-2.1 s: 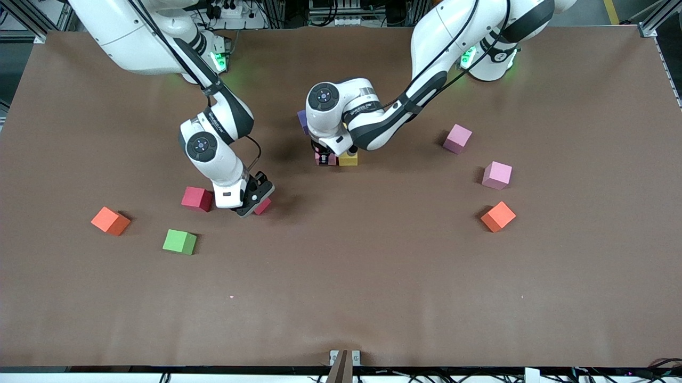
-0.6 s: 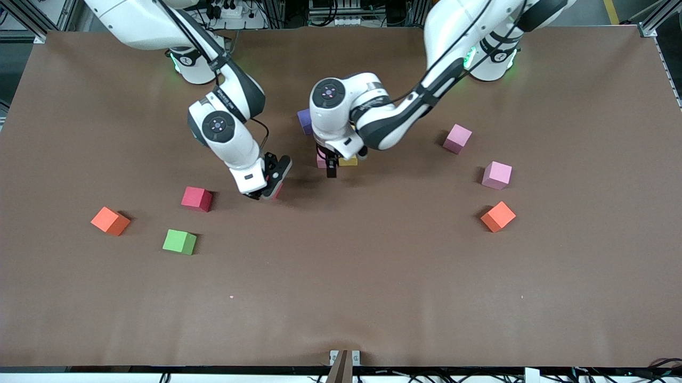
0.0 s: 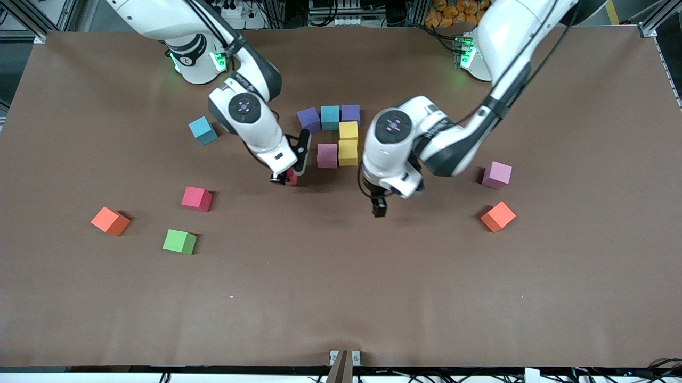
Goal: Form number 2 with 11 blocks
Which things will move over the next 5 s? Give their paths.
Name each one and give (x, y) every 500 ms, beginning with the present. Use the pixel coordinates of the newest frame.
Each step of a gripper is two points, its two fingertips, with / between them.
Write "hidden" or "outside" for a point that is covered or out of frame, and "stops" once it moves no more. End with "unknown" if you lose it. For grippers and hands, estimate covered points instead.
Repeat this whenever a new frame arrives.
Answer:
crimson block: (287, 173) (303, 158) stops
robot's left gripper: (375, 211)/(369, 182) (409, 232)/(402, 202) (437, 244)/(430, 214) (461, 243)/(458, 213) (488, 242)/(483, 212) (503, 241)/(490, 213) (505, 235)/(488, 210) (503, 225)/(486, 202) (509, 224)/(491, 201) (507, 221)/(493, 204) (505, 221)/(493, 207)
robot's right gripper: (286, 180)/(290, 165) (301, 166)/(303, 150) (307, 160)/(309, 145) (307, 160)/(309, 145) (308, 163)/(310, 148) (307, 164)/(308, 149) (308, 165)/(310, 150) (305, 171)/(308, 147) (288, 171)/(295, 146) (221, 196)/(245, 171) (136, 209)/(175, 190)

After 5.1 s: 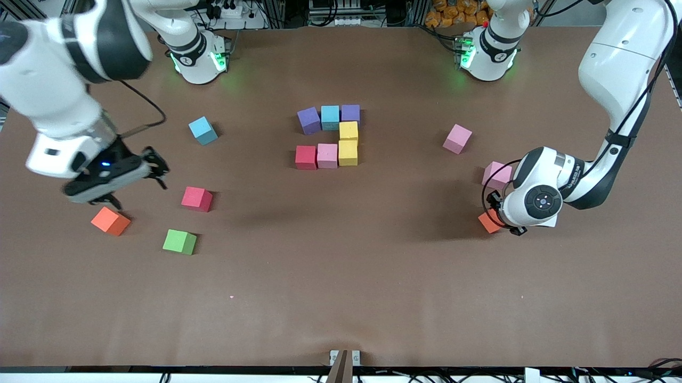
orange block: (493, 218) (451, 217) (409, 211) (379, 203) (355, 200) (325, 198) (311, 193) (305, 187) stops
robot's left gripper: (505, 223)/(493, 208) (469, 229)/(464, 211) (411, 223)/(415, 205) (379, 213)/(390, 200) (343, 204)/(360, 196) (316, 207)/(334, 202) (301, 198)/(318, 196) (295, 191)/(312, 190) stops
robot's right gripper: (124, 207)/(164, 188) (82, 178)/(128, 169) (29, 159)/(76, 157) (2, 149)/(50, 150) (8, 152)/(55, 152) (54, 178)/(97, 176) (78, 182)/(119, 178) (95, 202)/(132, 197) (120, 218)/(154, 211) (147, 239)/(177, 233) (143, 253)/(174, 249)

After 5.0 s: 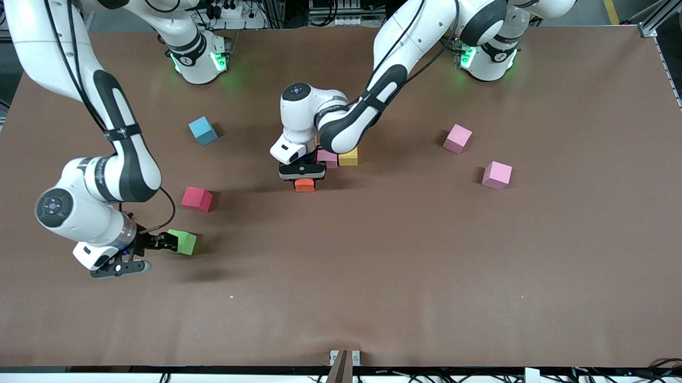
green block: (180, 242) (180, 242) (180, 242) (180, 242) (182, 242) (188, 239) (224, 226) (284, 207) (302, 201) stops
robot's left gripper: (295, 187)/(312, 186) (296, 185)/(313, 184) (295, 182)/(315, 181) (288, 182)/(316, 179) (310, 205)/(339, 196) (370, 228)/(396, 210) (417, 230)/(438, 208) (453, 223)/(470, 198) (474, 216)/(493, 196) (485, 203)/(511, 193) (482, 186)/(510, 189)
robot's right gripper: (143, 253)/(174, 249) (151, 250)/(180, 249) (159, 247)/(186, 248) (161, 246)/(188, 248) (169, 244)/(189, 246) (179, 243)/(196, 243) (216, 234)/(235, 230) (279, 215)/(297, 211) (293, 211)/(310, 207) stops

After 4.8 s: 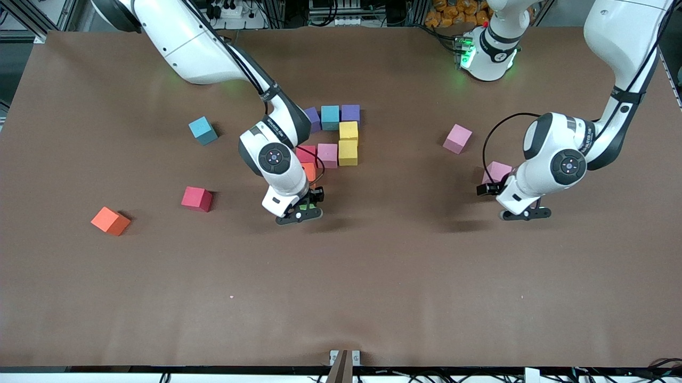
pink block: (497, 176) (497, 176) (497, 176) (497, 176) (496, 176) (494, 183) (481, 190) (452, 195) (406, 197) (360, 203) (333, 202)
robot's left gripper: (483, 194)/(511, 192) (489, 177)/(517, 183) (488, 174)/(515, 181) (484, 174)/(510, 182) (487, 176)/(503, 180) (486, 183)/(504, 184) (472, 196)/(490, 192) (448, 203)/(464, 195) (403, 207)/(414, 193) (357, 215)/(361, 197) (332, 211)/(332, 195)
robot's right gripper: (297, 208)/(314, 204) (295, 204)/(312, 200) (296, 202)/(313, 199) (296, 201)/(313, 198) (297, 200)/(314, 198) (293, 199)/(319, 195) (291, 202)/(318, 198) (252, 206)/(283, 201) (194, 213)/(224, 203) (125, 223)/(153, 206) (91, 224)/(117, 203)

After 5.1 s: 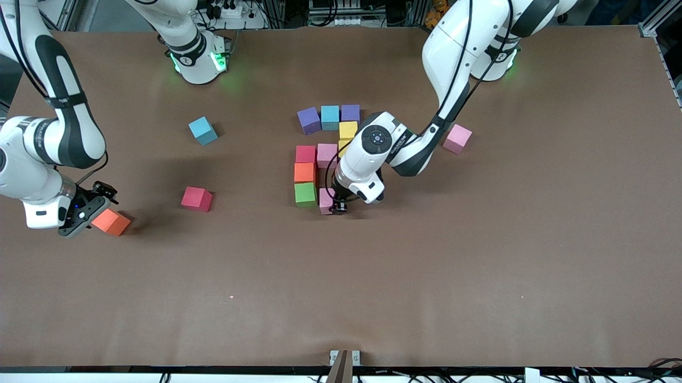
orange block: (111, 221) (111, 222) (112, 222) (112, 223) (111, 224) (150, 230) (234, 218) (318, 200) (348, 192) stops
robot's left gripper: (331, 210)/(330, 194) (329, 211)/(329, 195) (323, 205)/(323, 190) (322, 206)/(322, 182) (330, 206)/(330, 179) (368, 216)/(367, 187) (412, 203)/(416, 175) (436, 173)/(446, 148) (448, 155)/(463, 133) (452, 147)/(467, 126) (451, 149)/(466, 127)
robot's right gripper: (89, 225)/(114, 203) (107, 235)/(128, 213) (102, 238)/(122, 215) (96, 236)/(116, 213) (105, 232)/(121, 214) (127, 241)/(139, 225) (232, 227)/(242, 211) (315, 209)/(320, 192) (349, 201)/(352, 185) (346, 204)/(349, 188) (344, 204)/(347, 188)

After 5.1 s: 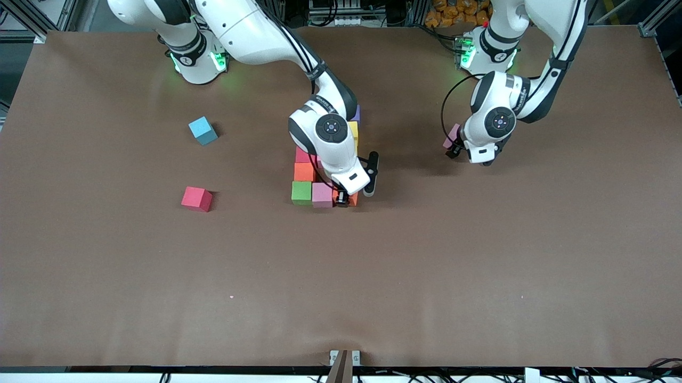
robot's left gripper: (451, 150)/(465, 128) (449, 151)/(464, 130) (449, 151)/(464, 130) (449, 152)/(464, 131) (450, 157)/(466, 134) (466, 172)/(483, 148) (499, 196)/(518, 172) (520, 202)/(545, 180) (543, 185)/(579, 172) (550, 147)/(594, 141) (563, 135)/(610, 134)
robot's right gripper: (346, 203)/(348, 187) (347, 203)/(350, 187) (345, 205)/(347, 189) (341, 207)/(344, 191) (342, 210)/(346, 185) (351, 207)/(357, 181) (298, 200)/(320, 173) (163, 196)/(201, 177) (58, 177)/(103, 168) (44, 154)/(88, 149) (44, 152)/(88, 147)

